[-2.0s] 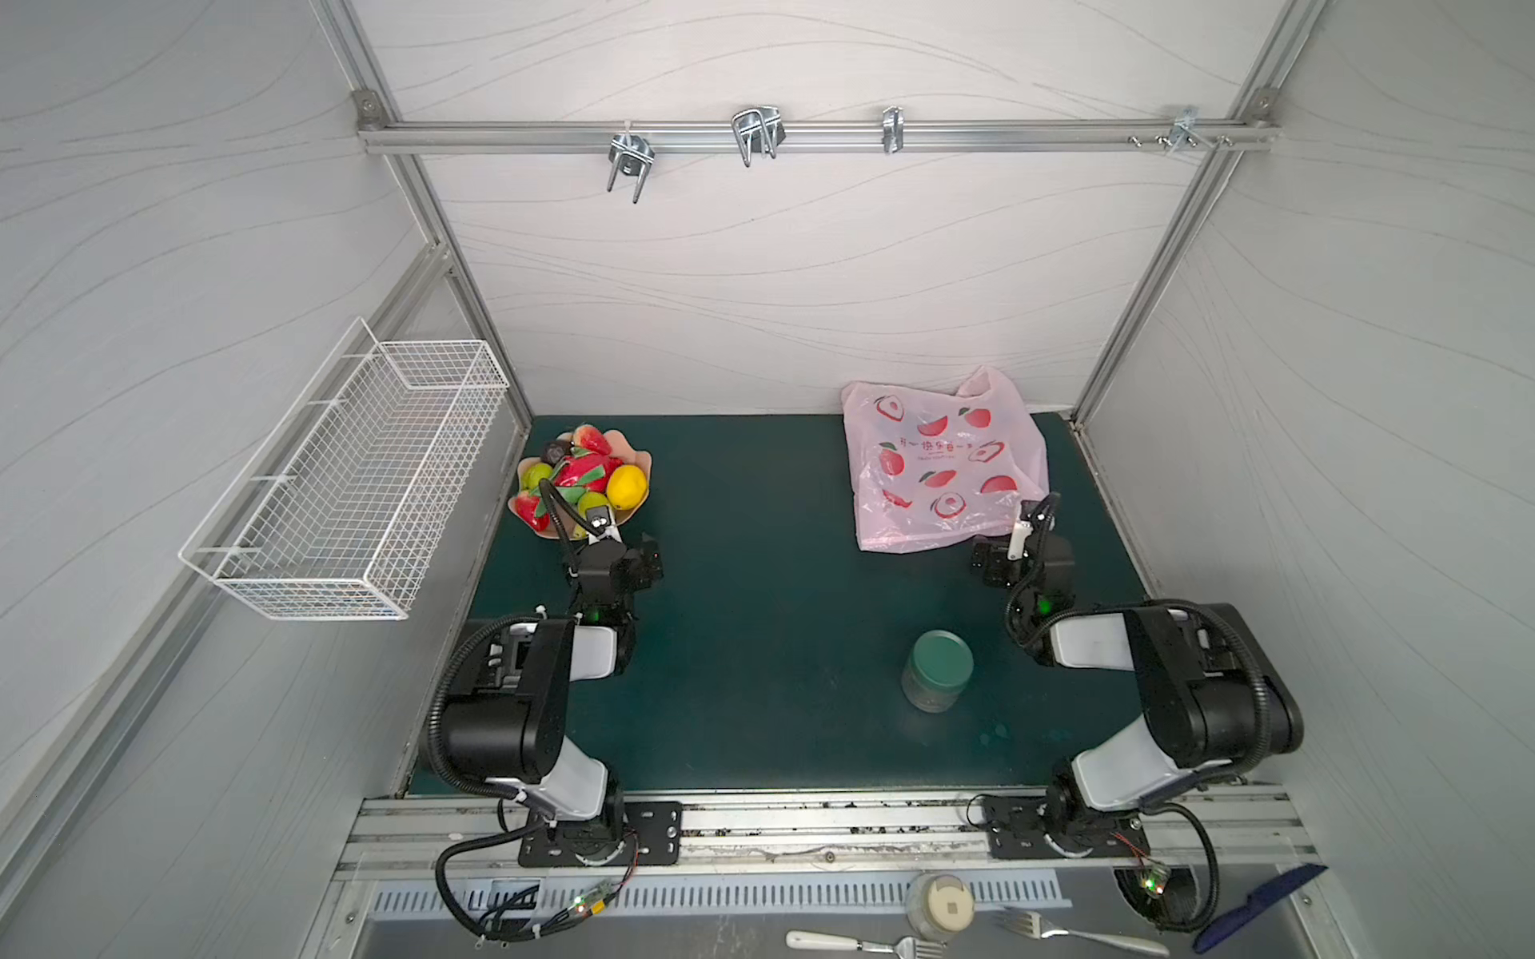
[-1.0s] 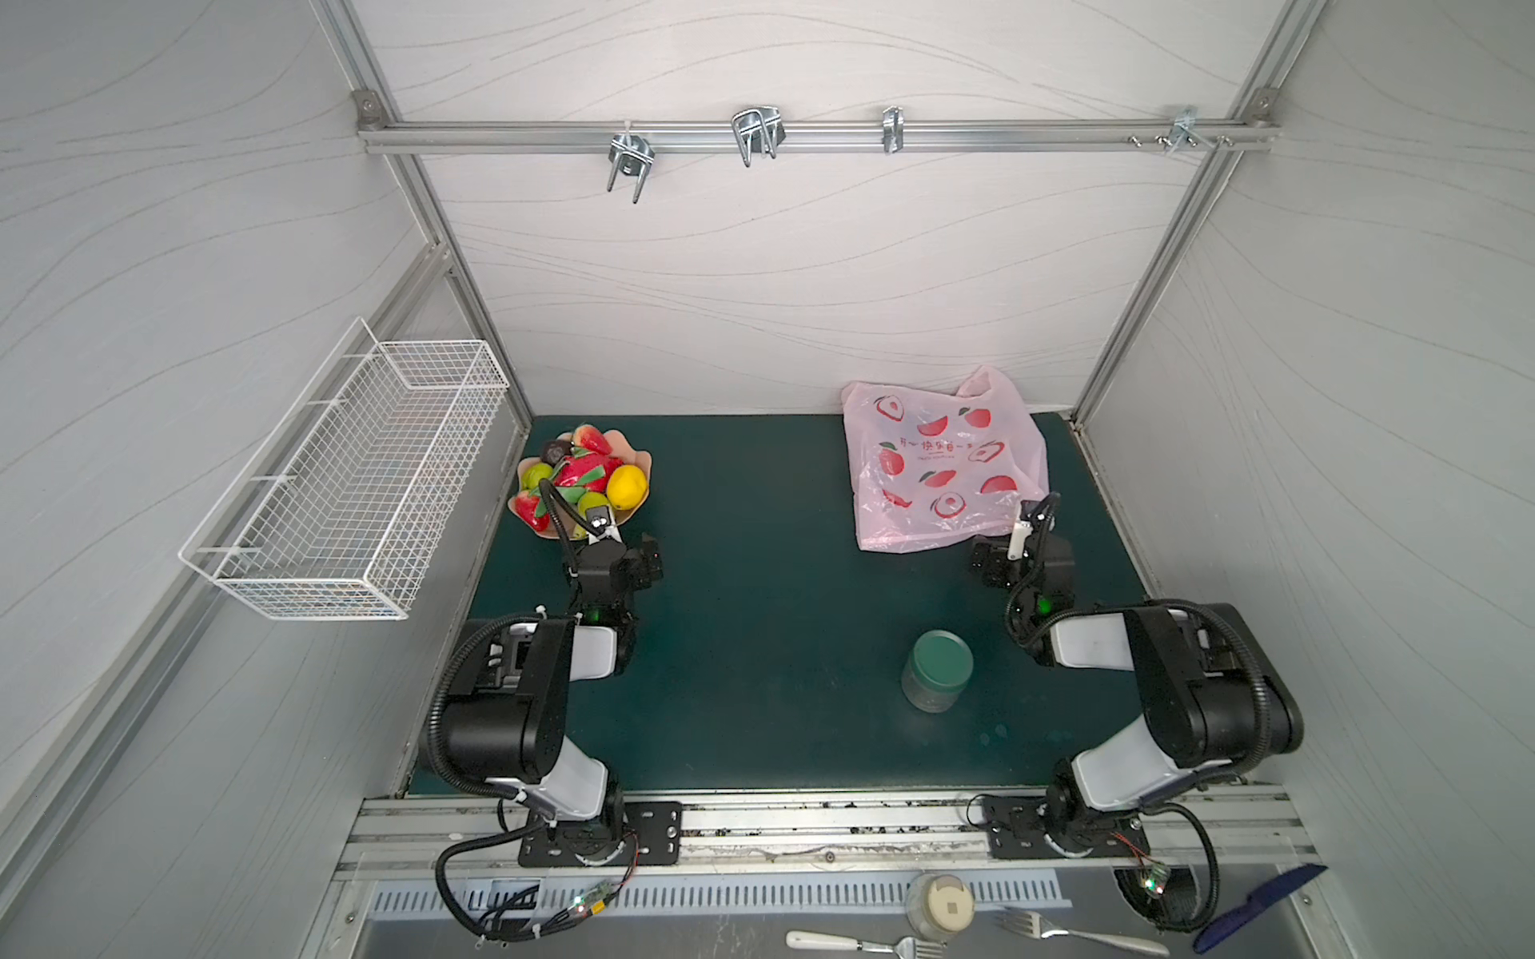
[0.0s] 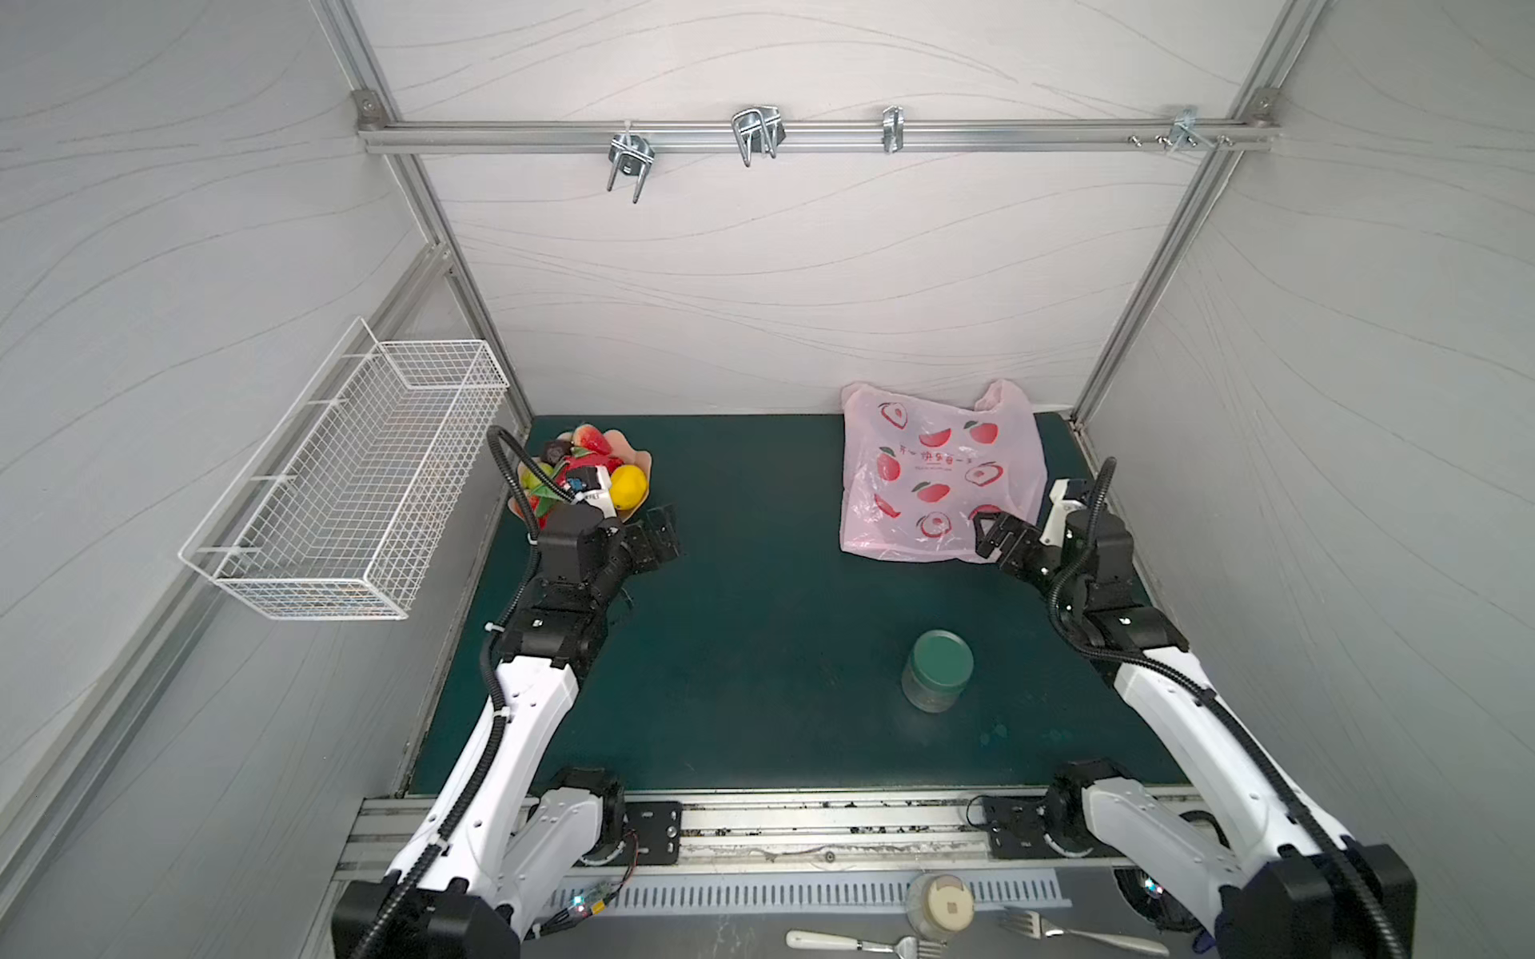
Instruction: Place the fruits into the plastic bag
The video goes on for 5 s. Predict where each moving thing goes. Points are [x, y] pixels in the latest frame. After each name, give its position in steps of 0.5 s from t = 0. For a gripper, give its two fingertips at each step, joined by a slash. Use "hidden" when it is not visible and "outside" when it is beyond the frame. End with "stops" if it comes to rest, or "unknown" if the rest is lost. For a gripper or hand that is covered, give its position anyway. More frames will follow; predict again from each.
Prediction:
pink plastic bag: [938, 475] [938, 475] [938, 474] [937, 473] [929, 481] [915, 506] [935, 508] [955, 510] stops
robot's left gripper: [613, 524]/[671, 509] [678, 549]/[730, 540] [689, 546]/[739, 536] [687, 548]/[737, 538] [685, 545]/[733, 535] [714, 536]/[764, 534] [716, 532]/[767, 535] [708, 540]/[761, 544] stops
robot's right gripper: [979, 516]/[1028, 539] [964, 542]/[986, 587] [948, 545]/[963, 588] [948, 538]/[952, 548] [955, 544]/[955, 544] [988, 561]/[990, 562] [1048, 553]/[1050, 553] [1044, 496]/[1092, 493] [910, 446]/[969, 445] [848, 473]/[903, 466] [865, 527]/[917, 511]

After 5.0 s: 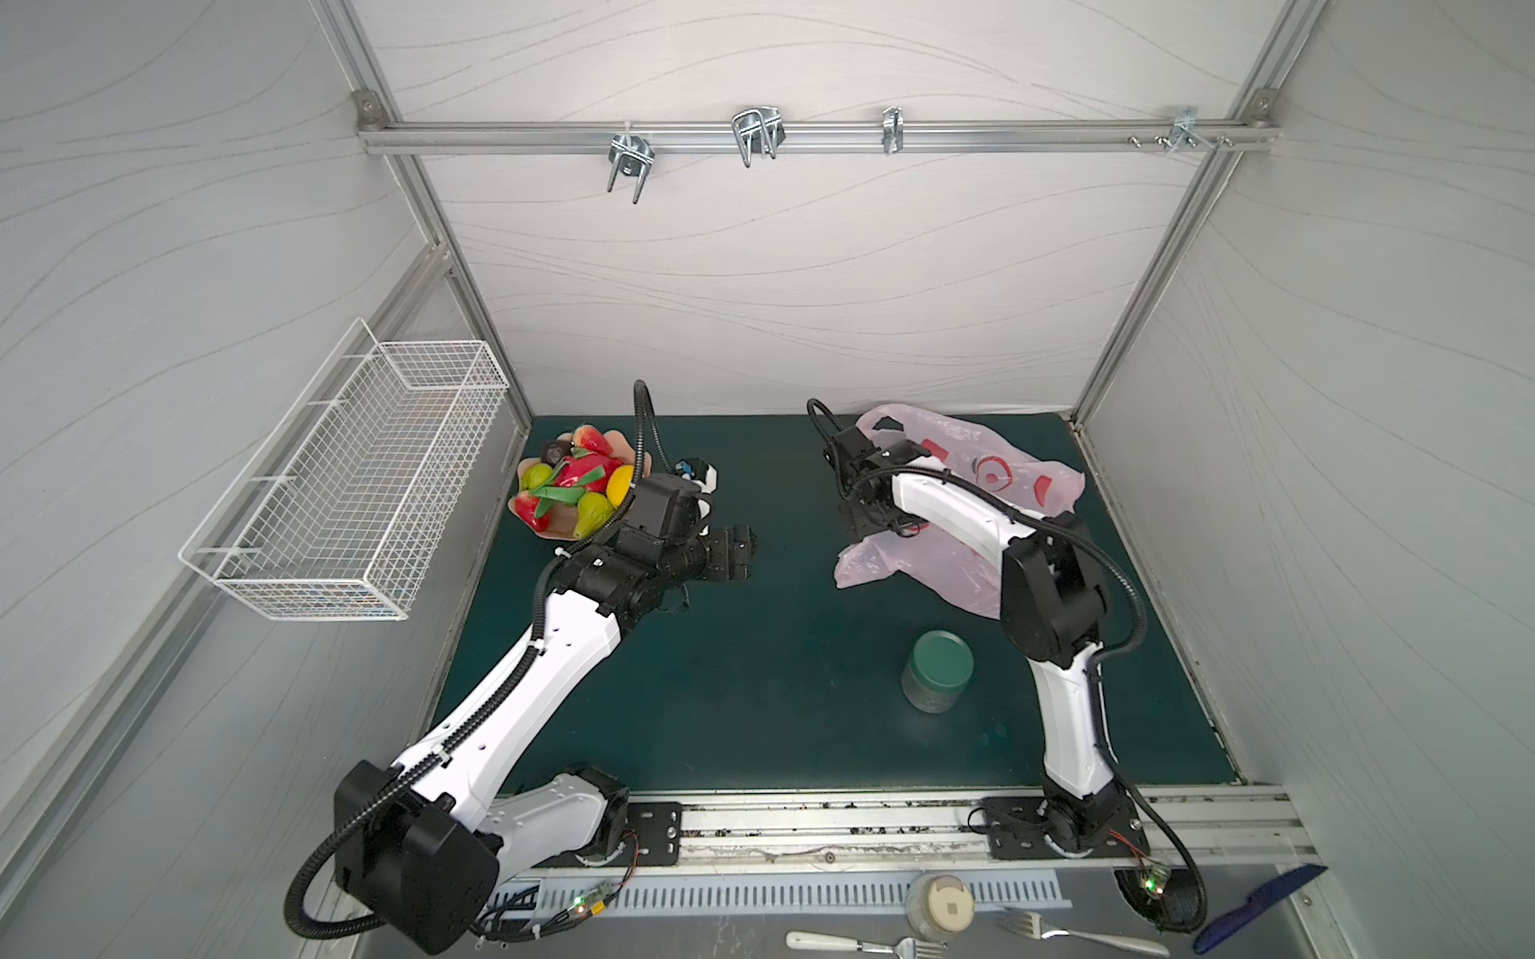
pink plastic bag: [962, 508] [979, 527] [983, 532] [983, 532] [980, 529] [977, 526] [966, 523] [950, 521] [933, 518] stops
robot's left gripper: [699, 539]/[754, 541] [703, 529]/[757, 531] [715, 510]/[767, 510] [713, 519]/[763, 518] [711, 526]/[762, 526] [711, 530]/[761, 529] [715, 532]/[764, 531] [752, 531]/[795, 521] [789, 534]/[827, 519] [781, 546]/[819, 528] [706, 517]/[754, 500]
robot's right gripper: [864, 526]/[917, 511] [908, 550]/[965, 535] [928, 542]/[990, 529] [903, 517]/[964, 505] [906, 533]/[955, 515] [930, 526]/[953, 518] [950, 513]/[951, 513] [954, 468]/[956, 468] [944, 473]/[945, 473] stops

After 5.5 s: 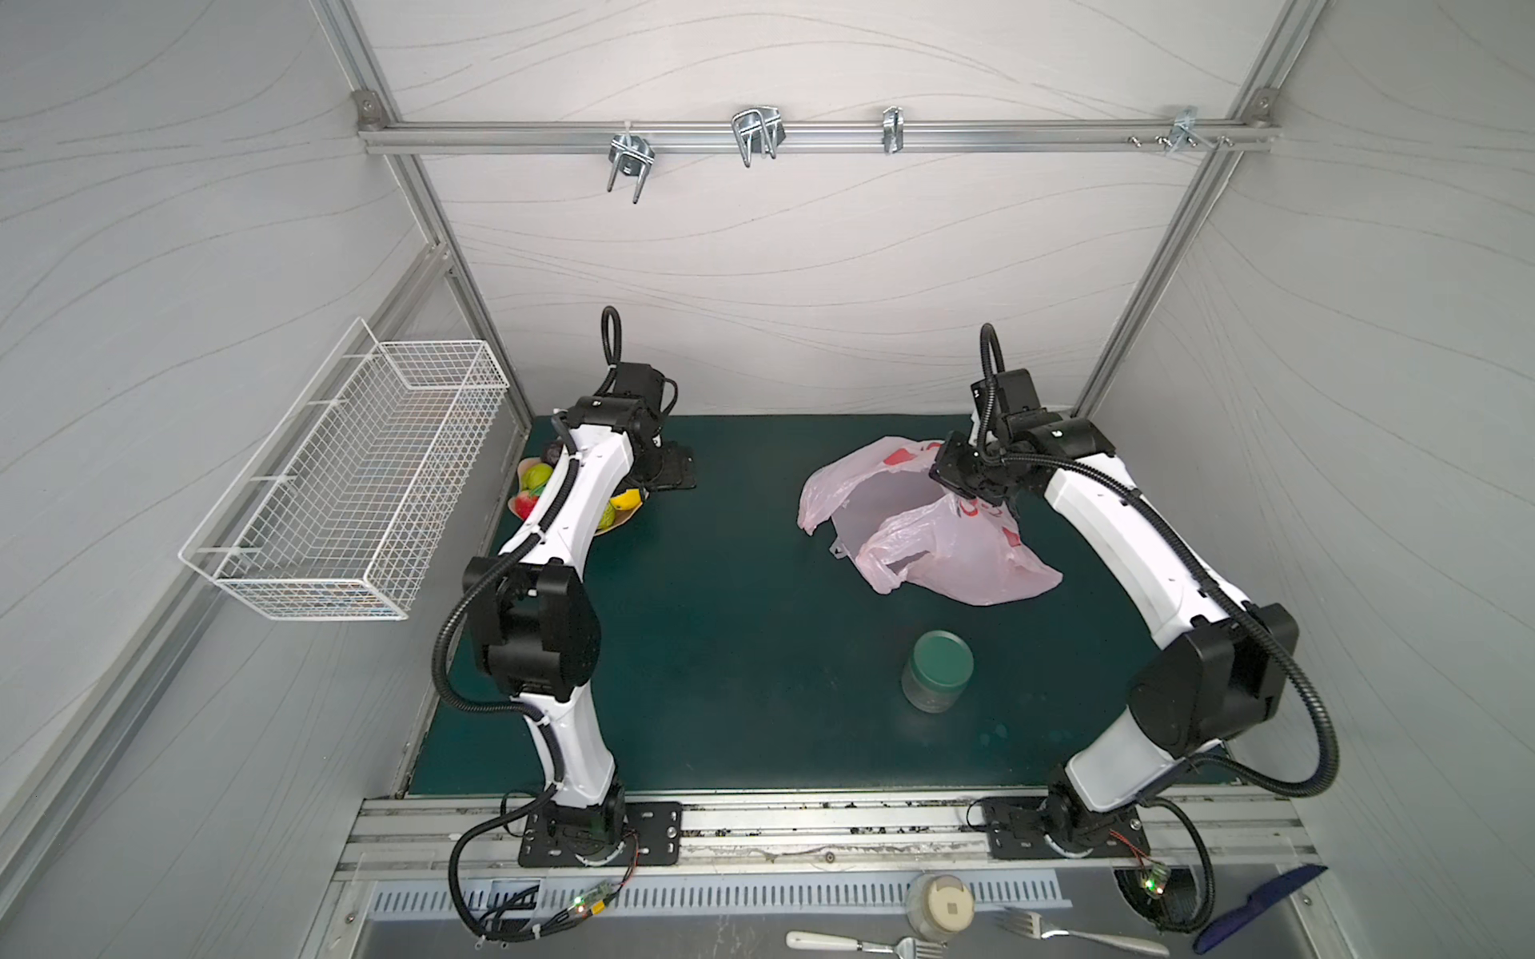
robot's left gripper: [626, 487]/[683, 481] [605, 476]/[660, 477] [601, 480]/[652, 481] [602, 484]/[648, 483] [607, 486]/[647, 485] [610, 485]/[640, 484] [611, 483]/[631, 482] [606, 469]/[623, 467] [610, 452]/[623, 450] [609, 469]/[622, 467] [607, 480]/[635, 476]

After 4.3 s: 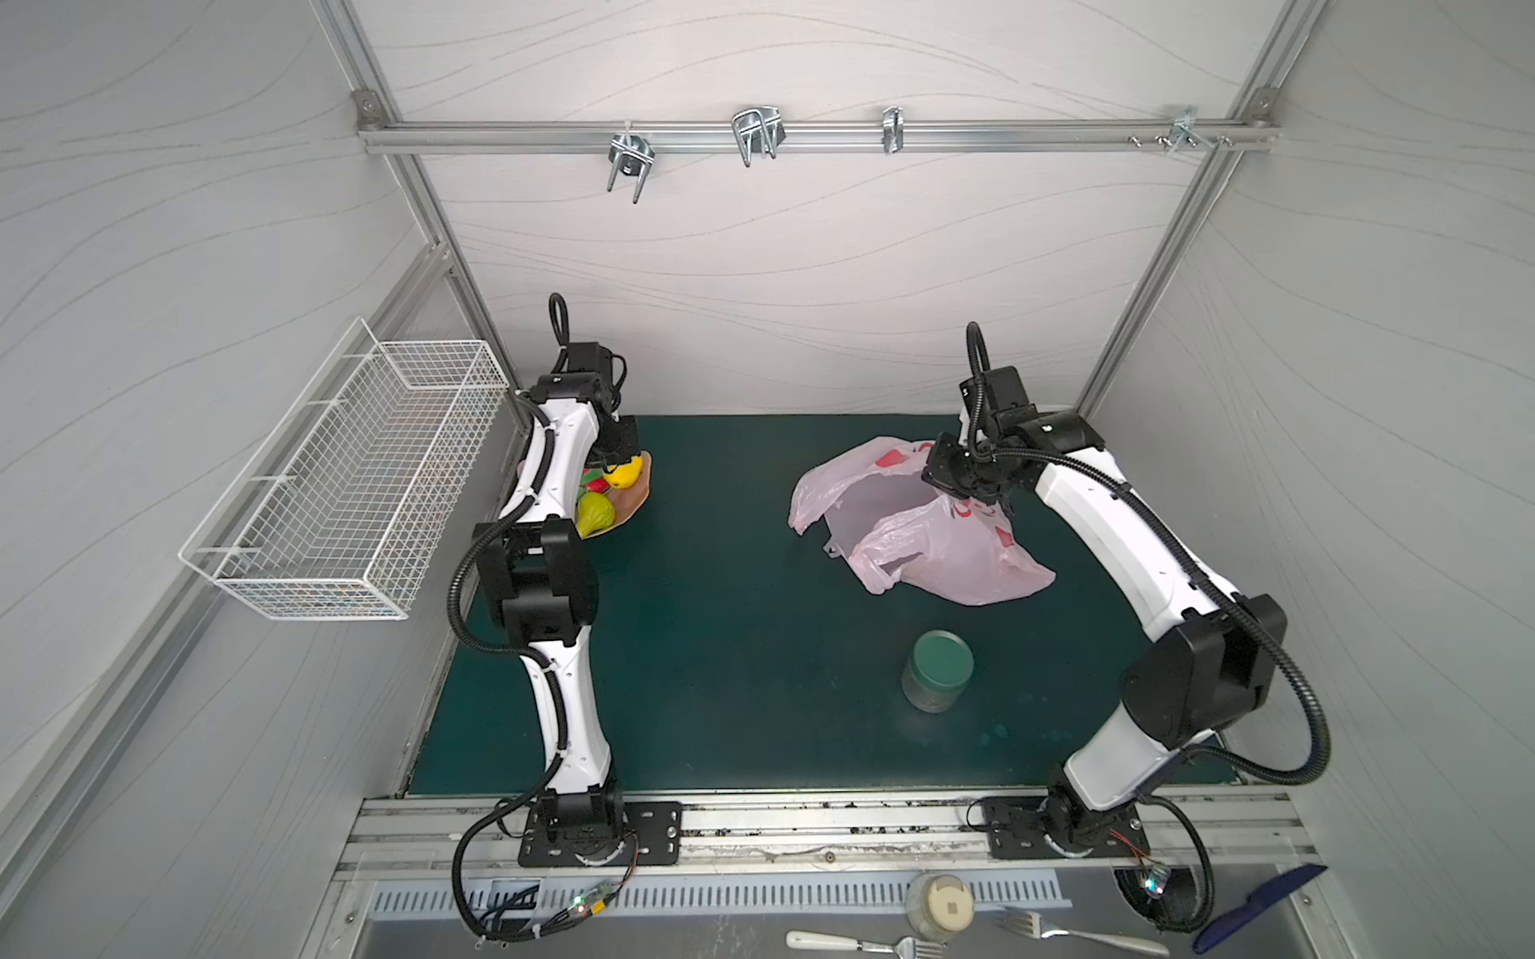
yellow lemon: [621, 468] [623, 476] [626, 485] [626, 487] [626, 487] [620, 477] [630, 484] [654, 496] [721, 506] [788, 517] [832, 529]
robot's left gripper: [609, 461]/[621, 459] [613, 479]/[627, 477] [602, 481]/[640, 476] [604, 488]/[644, 482] [609, 490]/[641, 485] [605, 482]/[636, 477] [603, 459]/[635, 452] [643, 498]/[675, 491] [744, 547]/[773, 548] [800, 543]/[827, 547] [832, 520]/[858, 519]

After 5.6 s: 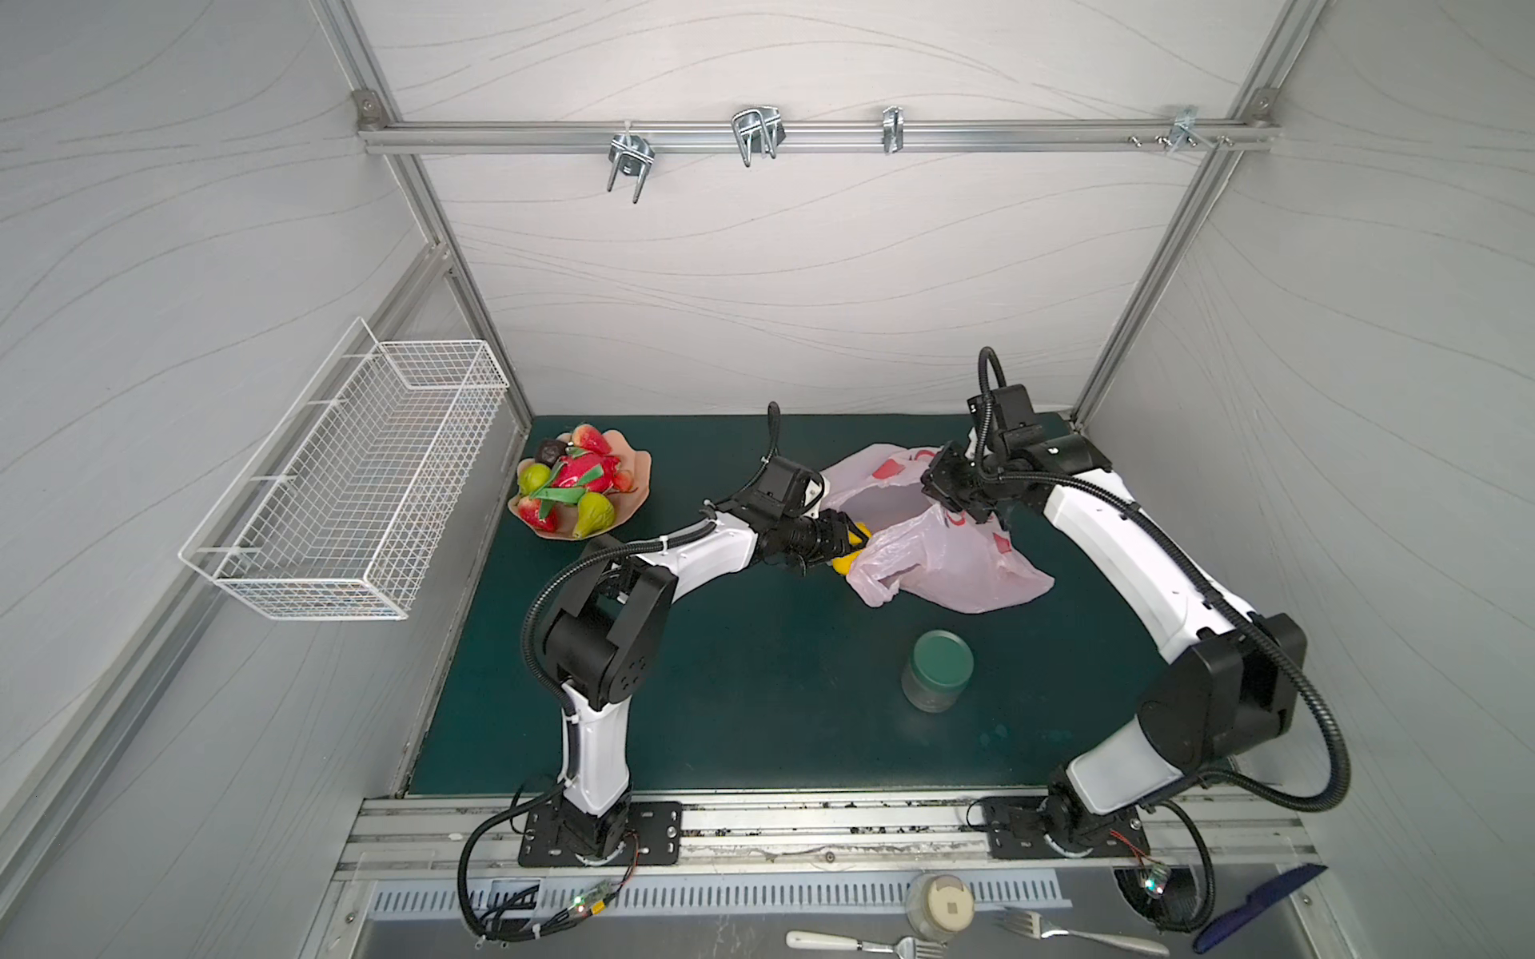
yellow lemon: [844, 549] [861, 580] [866, 568] hidden hidden hidden [976, 619] stops
robot's left gripper: [842, 553]/[867, 544] [851, 578]/[879, 577] [867, 564]/[895, 567] [890, 552]/[917, 555] [920, 566]/[947, 564] [925, 576]/[959, 573] [928, 573]/[970, 566] [877, 560]/[923, 565] [815, 543]/[861, 551] [721, 497]/[774, 499] [632, 488]/[689, 479]

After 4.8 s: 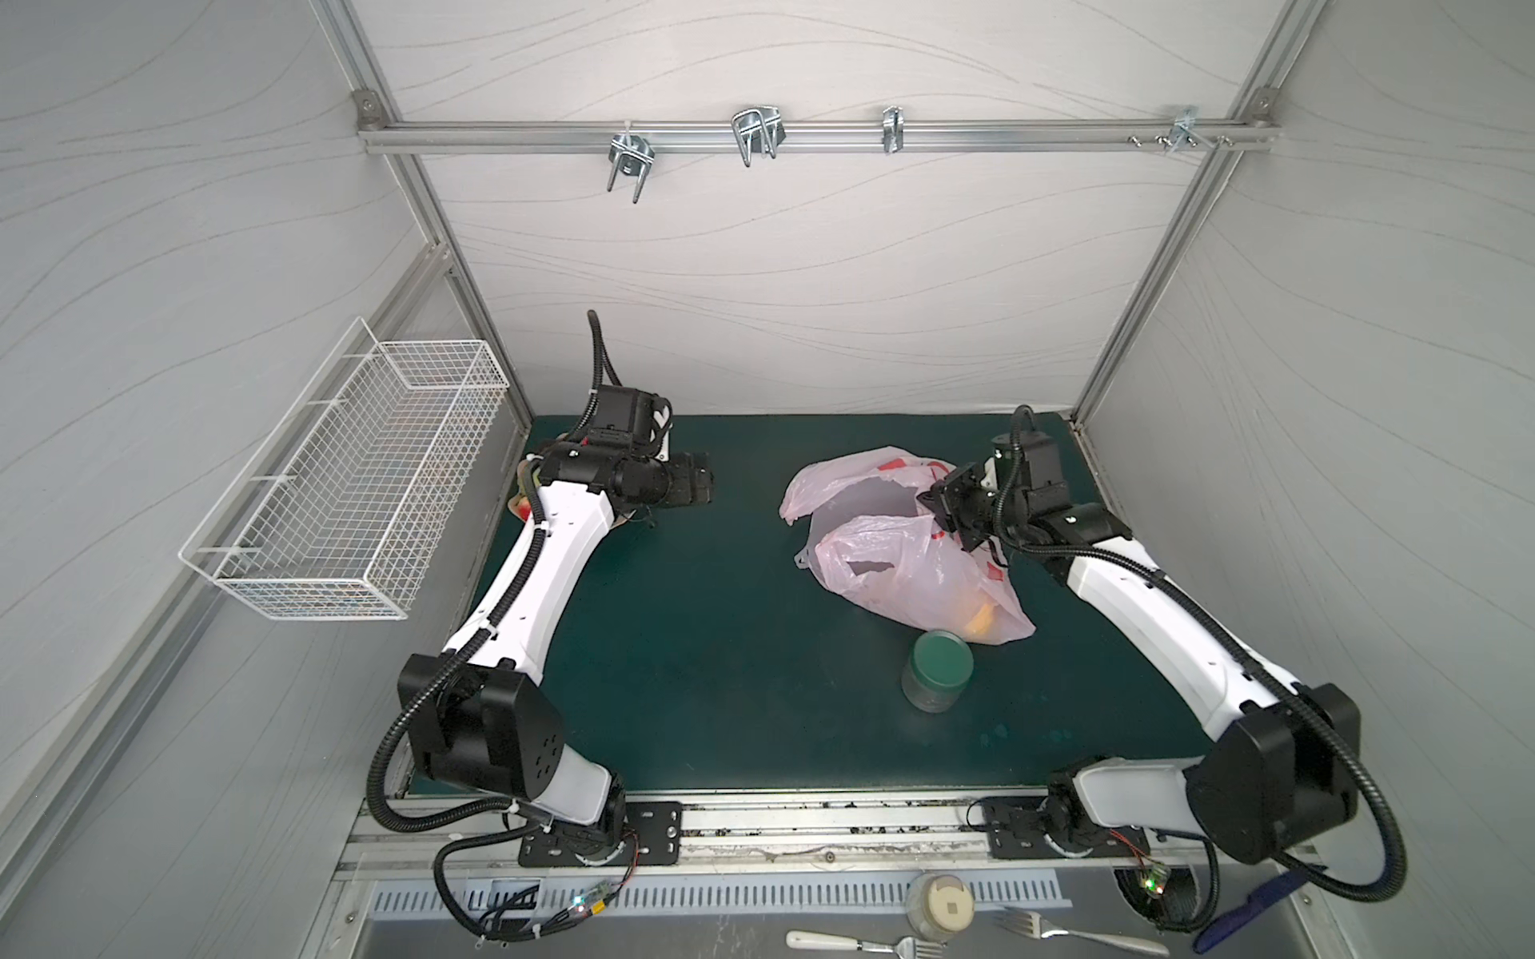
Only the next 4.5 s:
yellow-green pear: hidden [592, 513] [592, 513] [592, 513] [593, 513] [594, 513] [595, 510] [603, 493] [629, 471] [681, 467]
robot's left gripper: [659, 491]/[715, 484] [597, 492]/[654, 481] [583, 501]/[636, 497] [566, 499]/[616, 495] [572, 511]/[619, 506] [580, 512]/[618, 508] [586, 510]/[615, 506] [587, 481]/[617, 477] [623, 460]/[652, 456] [677, 450]/[706, 447]

